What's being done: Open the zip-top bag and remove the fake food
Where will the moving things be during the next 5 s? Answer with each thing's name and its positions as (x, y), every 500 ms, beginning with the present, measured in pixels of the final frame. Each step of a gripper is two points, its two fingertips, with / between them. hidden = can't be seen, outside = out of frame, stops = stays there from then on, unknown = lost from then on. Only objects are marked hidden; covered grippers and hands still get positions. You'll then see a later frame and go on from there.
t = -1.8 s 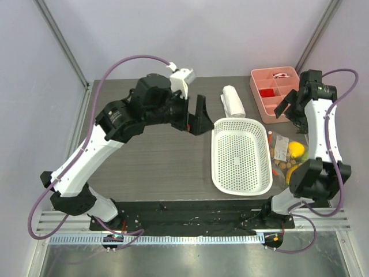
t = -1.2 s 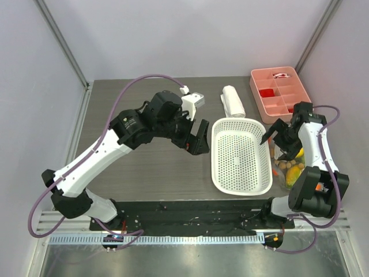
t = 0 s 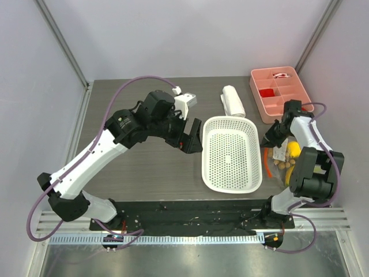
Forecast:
clear zip-top bag of fake food: (293, 163) (293, 163) (293, 163) (293, 164) (291, 163) (289, 160) (289, 159) (283, 161) (279, 156) (280, 158) (280, 160)
robot's left gripper: (185, 140)/(202, 149) (182, 143)/(199, 152) (177, 142)/(193, 150) (177, 143)/(194, 150) (184, 141)/(200, 146) (239, 145)/(255, 153) (278, 140)/(290, 150) (286, 147)/(287, 148) (286, 144)/(286, 145) (287, 146)/(287, 147) (285, 149)/(286, 150)
robot's right gripper: (261, 145)/(262, 146) (266, 132)/(278, 138) (268, 139)/(285, 141) (268, 143)/(282, 144) (278, 138)/(278, 138) (295, 129)/(295, 129) (293, 131)/(293, 131) (291, 134)/(294, 136) (305, 110)/(313, 129) (300, 119)/(303, 134) (295, 124)/(297, 134)

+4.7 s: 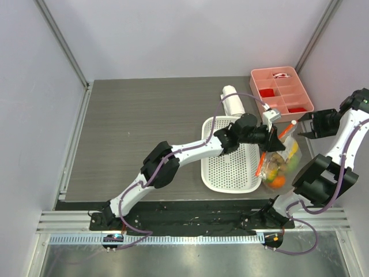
clear zip-top bag of fake food: (280, 158) (281, 161) (281, 163) (279, 158) (279, 158) (278, 159) (278, 160) (278, 160) (279, 158) (279, 158) (281, 142)
bunch of small brown fake fruits: (278, 161) (279, 165) (280, 167) (280, 158) (279, 158) (279, 159) (279, 159) (279, 159) (278, 157) (277, 156) (280, 143)
robot's left gripper: (284, 147)/(285, 148) (287, 151)/(288, 152) (285, 149)/(289, 155) (290, 122)/(295, 122) (288, 127)/(292, 126) (291, 125)/(292, 124) (290, 128)/(292, 126) (292, 128)/(293, 127) (291, 130)/(291, 130) (289, 131)/(289, 131) (287, 137)/(287, 137)
robot's right gripper: (297, 123)/(299, 134) (293, 125)/(295, 135) (293, 131)/(293, 131) (295, 125)/(295, 125) (295, 127)/(295, 127) (294, 129)/(294, 129) (294, 129)/(294, 129) (294, 129)/(294, 129) (294, 129)/(294, 129) (292, 126)/(292, 126) (303, 112)/(303, 112)

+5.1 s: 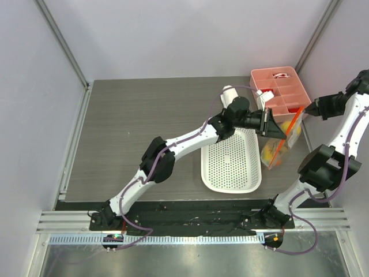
clear zip-top bag of fake food: (281, 141) (287, 142) (287, 145) (282, 148) stops
bunch of small brown fake fruits: (281, 142) (284, 144) (284, 147) (281, 150) (279, 149) stops
robot's left gripper: (286, 138)/(286, 138) (277, 165)/(277, 165) (277, 155)/(285, 159) (280, 142)/(283, 142) (287, 144)/(289, 144) (287, 148)/(290, 148) (285, 146)/(287, 146) (287, 141)/(289, 140) (285, 143)/(289, 143) (282, 146)/(285, 146) (290, 143)/(292, 142)
robot's right gripper: (304, 112)/(304, 112) (311, 117)/(311, 117) (310, 119)/(310, 119) (300, 118)/(300, 118) (299, 118)/(299, 118) (296, 117)/(296, 117) (295, 117)/(295, 117) (294, 116)/(294, 116) (293, 117)/(293, 117) stops

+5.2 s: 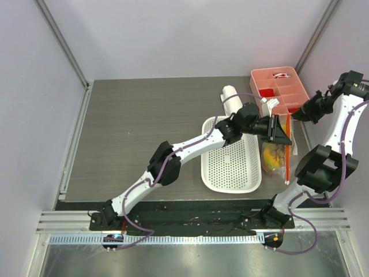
robot's left gripper: (290, 144)/(292, 143) (279, 149)/(285, 148) (280, 146)/(284, 146) (285, 139)/(288, 139) (286, 139)/(287, 139) (283, 141)/(286, 141) (285, 143)/(287, 143) (289, 145)/(291, 144) (288, 142)/(288, 142) (277, 132)/(277, 132) (277, 133)/(277, 133)
robot's right gripper: (290, 117)/(290, 117) (289, 118)/(289, 118) (289, 118)/(289, 118) (289, 118)/(289, 118) (289, 118)/(289, 118) (289, 118)/(289, 118) (288, 118)/(288, 118) (287, 119)/(287, 119) (290, 114)/(301, 129) (283, 128)/(294, 137) (276, 145)/(284, 151)

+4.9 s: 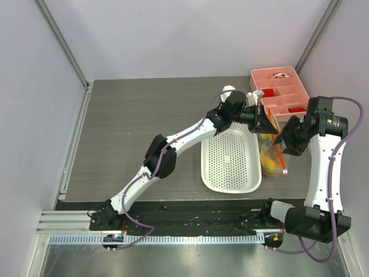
clear zip-top bag of fake food: (274, 147) (275, 147) (280, 150) (287, 157) (280, 157) (279, 158) (278, 160) (279, 160) (281, 161) (282, 162) (284, 160)
bunch of small brown fake fruits: (274, 148) (276, 148) (281, 151) (285, 156) (274, 159) (272, 160) (271, 160) (271, 160) (273, 160) (278, 146) (261, 141)
robot's left gripper: (277, 132)/(277, 132) (277, 135)/(277, 135) (277, 138)/(277, 138) (267, 144)/(269, 144) (257, 134)/(260, 134) (273, 154)/(275, 154) (261, 151)/(273, 156) (264, 156)/(273, 161) (271, 158)/(272, 158) (292, 132)/(292, 132) (254, 119)/(254, 119)
robot's right gripper: (274, 144)/(284, 151) (282, 147)/(289, 152) (312, 138)/(312, 138) (290, 155)/(290, 155) (285, 152)/(285, 152) (286, 147)/(286, 147) (284, 148)/(284, 148) (284, 147)/(284, 147) (286, 150)/(286, 150) (294, 158)/(294, 158) (297, 153)/(297, 153)

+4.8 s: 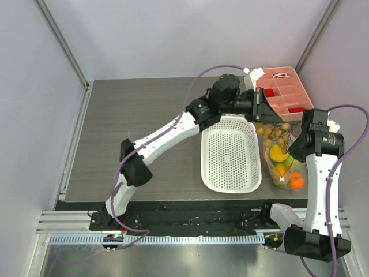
clear zip-top bag of fake food: (284, 161) (282, 159) (281, 158) (281, 158) (280, 158) (280, 159) (281, 161) (283, 168) (284, 169) (280, 158) (274, 149)
bunch of small brown fake fruits: (274, 135) (239, 150) (222, 156) stops
robot's left gripper: (279, 120)/(280, 119) (229, 144)/(230, 145) (222, 141)/(234, 145) (274, 137)/(276, 138) (271, 145)/(274, 147) (266, 140)/(276, 144) (264, 144)/(274, 148) (271, 150)/(284, 160) (273, 151)/(286, 157) (281, 129)/(293, 129) (270, 132)/(278, 132)
robot's right gripper: (296, 157)/(296, 157) (294, 151)/(294, 151) (294, 152)/(294, 152) (291, 151)/(291, 151) (290, 151)/(290, 151) (289, 151)/(289, 151) (290, 150)/(290, 150) (291, 147)/(291, 147) (298, 151)/(298, 151) (305, 136)/(305, 136) (287, 148)/(287, 148)

